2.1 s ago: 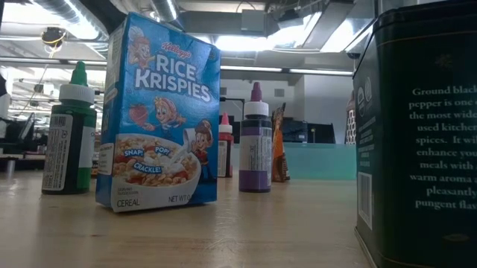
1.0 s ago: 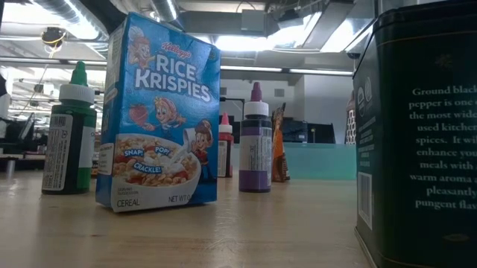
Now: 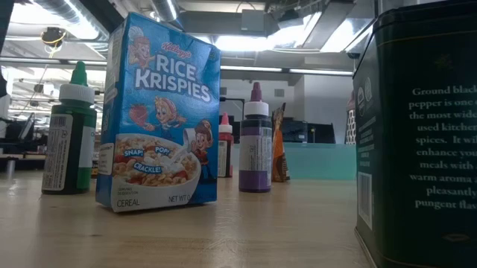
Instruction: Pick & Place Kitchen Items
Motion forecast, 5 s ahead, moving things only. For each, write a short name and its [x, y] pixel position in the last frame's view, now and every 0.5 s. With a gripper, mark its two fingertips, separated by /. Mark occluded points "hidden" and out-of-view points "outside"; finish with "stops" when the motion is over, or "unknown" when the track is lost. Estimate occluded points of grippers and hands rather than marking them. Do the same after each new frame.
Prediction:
robot's left gripper: [146, 142]/[143, 142] [144, 142]/[141, 143] [146, 134]/[142, 135] [135, 100]/[137, 98] [100, 90]/[113, 87] [82, 84]/[101, 85] [49, 90]/[72, 94] [64, 117]/[91, 117] [75, 118]/[100, 116] [71, 118]/[101, 118] [71, 118]/[101, 118]

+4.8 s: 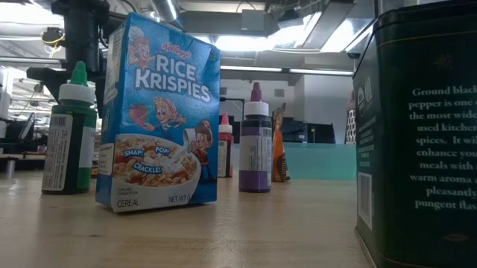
robot's left gripper: [71, 118]/[101, 118] [70, 118]/[101, 118] [57, 127]/[90, 129] [66, 135]/[98, 135] [66, 135]/[97, 135] [67, 136]/[98, 134] [53, 134]/[83, 134] [58, 134]/[87, 135] [64, 135]/[92, 136] [61, 145]/[88, 148] [67, 148]/[86, 149]

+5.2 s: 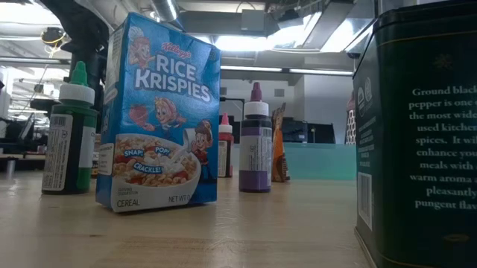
small red container: hidden [83, 128] [95, 84] hidden hidden hidden hidden hidden hidden hidden hidden
robot's left gripper: [68, 148]/[87, 149] [66, 128]/[85, 129] [95, 85]/[114, 82] [117, 93]/[135, 90] [113, 109]/[132, 109] [118, 110]/[137, 109] [123, 111]/[142, 109] [119, 126]/[138, 124] [116, 136]/[136, 136] [120, 139]/[140, 139] [120, 139]/[140, 139]

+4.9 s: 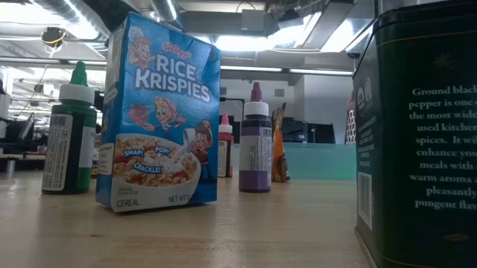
robot's left gripper: [120, 139]/[140, 139] [120, 139]/[141, 139] [121, 139]/[141, 139] [122, 139]/[142, 138] [123, 139]/[142, 138] [122, 139]/[143, 138] [121, 139]/[146, 137] [115, 139]/[141, 137] [117, 130]/[142, 127] [118, 121]/[142, 118] [116, 122]/[141, 120]

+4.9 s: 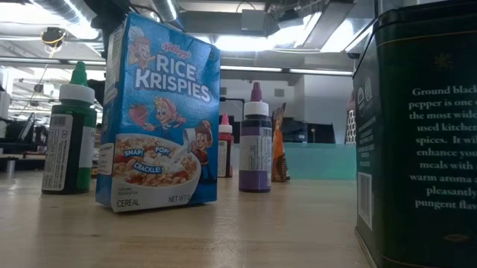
robot's left gripper: [117, 122]/[141, 120] [115, 122]/[140, 120] [113, 121]/[137, 120] [114, 121]/[138, 120] [113, 121]/[137, 121] [112, 131]/[136, 132] [128, 106]/[151, 100] [128, 79]/[145, 66] [125, 63]/[139, 46] [122, 55]/[126, 33] [116, 35]/[114, 9]
robot's right gripper: outside outside outside outside outside outside outside outside outside outside outside/[242, 3]

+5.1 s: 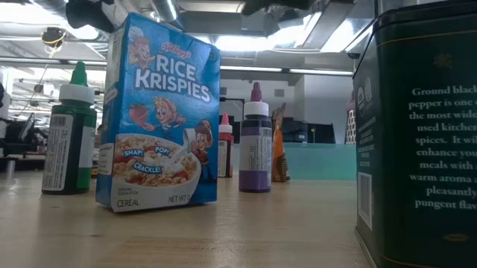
purple squeeze bottle: [256, 144] [256, 144] [256, 144] [256, 144] [256, 144] [256, 144] [258, 145] [260, 145] [261, 105] [258, 53] [245, 67]
robot's right gripper: outside/[246, 13] [259, 19]/[295, 47] [244, 46]/[287, 70] [248, 82]/[290, 97] [239, 102]/[280, 114] [240, 110]/[280, 119] [238, 129]/[279, 136] [246, 136]/[272, 140] [269, 119]/[287, 123] [248, 33]/[262, 45] [238, 60]/[249, 66]

